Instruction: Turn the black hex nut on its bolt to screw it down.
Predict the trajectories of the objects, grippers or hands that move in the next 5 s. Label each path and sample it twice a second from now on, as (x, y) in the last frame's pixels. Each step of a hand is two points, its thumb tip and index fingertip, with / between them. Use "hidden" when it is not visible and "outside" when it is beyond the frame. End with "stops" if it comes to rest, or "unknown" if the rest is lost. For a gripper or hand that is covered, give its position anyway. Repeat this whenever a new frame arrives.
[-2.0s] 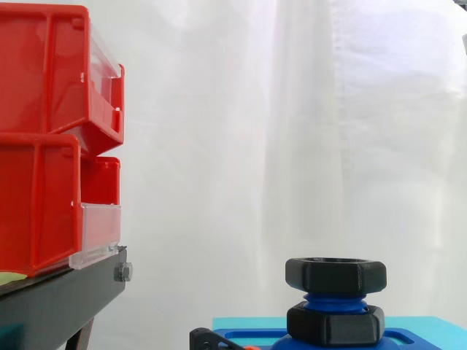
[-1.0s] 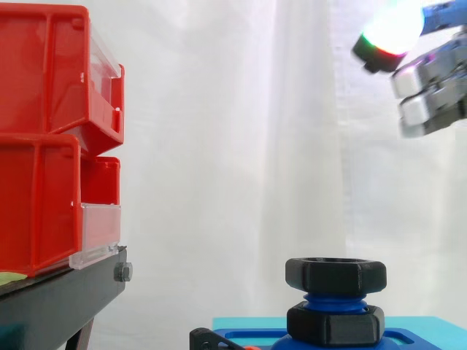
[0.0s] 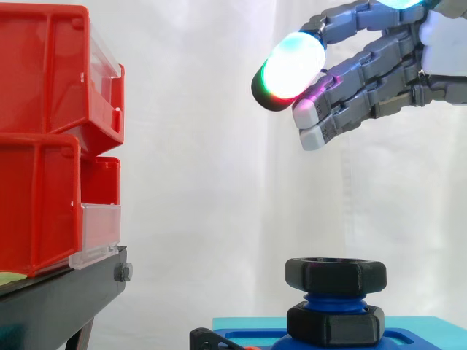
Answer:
robot hand with glowing fingertips: (387, 0)/(277, 96) (366, 50)/(269, 144) (346, 101)/(261, 192) (301, 139)/(217, 227) (290, 175)/(213, 267) (347, 200)/(247, 295) (349, 195)/(252, 283) (351, 191)/(257, 271) (357, 202)/(266, 277) (363, 213)/(274, 283) (367, 213)/(274, 276)

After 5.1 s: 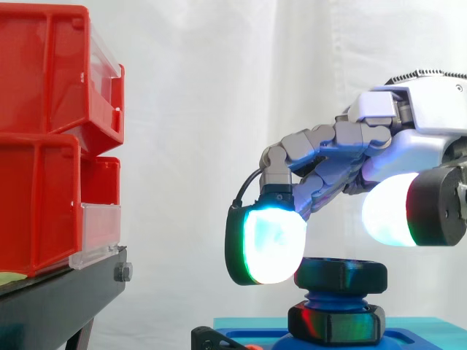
robot hand with glowing fingertips: (368, 213)/(274, 274) (361, 225)/(271, 273) (354, 202)/(270, 250) (338, 172)/(250, 219) (328, 229)/(233, 284) (333, 242)/(241, 311) (350, 227)/(249, 301) (360, 231)/(265, 310) (371, 248)/(278, 327) (380, 242)/(274, 312) (376, 225)/(272, 289)

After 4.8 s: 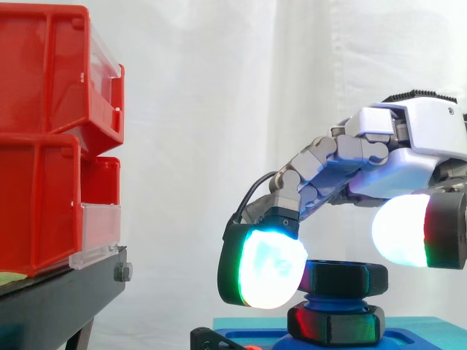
robot hand with glowing fingertips: (378, 230)/(271, 296) (374, 218)/(272, 279) (370, 197)/(272, 260) (367, 170)/(272, 238) (352, 175)/(254, 252) (328, 210)/(229, 293) (340, 218)/(248, 289) (347, 218)/(260, 284) (355, 215)/(274, 274) (363, 211)/(287, 264) (340, 210)/(249, 268)

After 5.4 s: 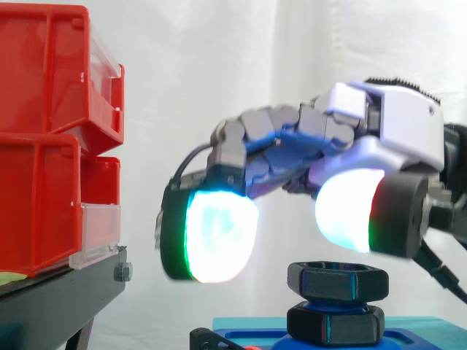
robot hand with glowing fingertips: (322, 209)/(219, 271) (332, 215)/(216, 283) (349, 217)/(237, 288) (364, 217)/(257, 289) (371, 216)/(267, 284) (376, 215)/(273, 278) (380, 221)/(274, 272) (377, 181)/(279, 235) (374, 121)/(277, 180) (365, 85)/(244, 163) (363, 110)/(234, 199)

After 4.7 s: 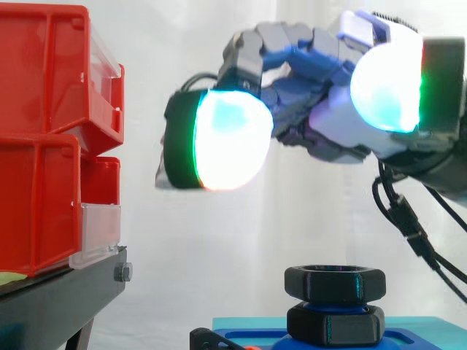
robot hand with glowing fingertips: (359, 87)/(231, 176) (366, 125)/(236, 214) (369, 175)/(253, 254) (378, 207)/(271, 279) (393, 216)/(290, 281) (400, 220)/(290, 279) (403, 220)/(288, 272) (407, 214)/(288, 259) (403, 181)/(286, 225) (399, 147)/(284, 191) (396, 130)/(282, 174)

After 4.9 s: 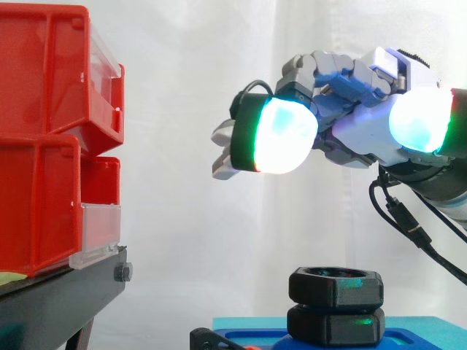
robot hand with glowing fingertips: (396, 121)/(282, 163) (398, 165)/(282, 216) (401, 209)/(282, 268) (404, 234)/(289, 289) (405, 239)/(293, 288) (412, 242)/(296, 288) (423, 222)/(290, 281) (421, 220)/(285, 279) (406, 261)/(271, 314) (408, 257)/(282, 309) (410, 252)/(292, 305)

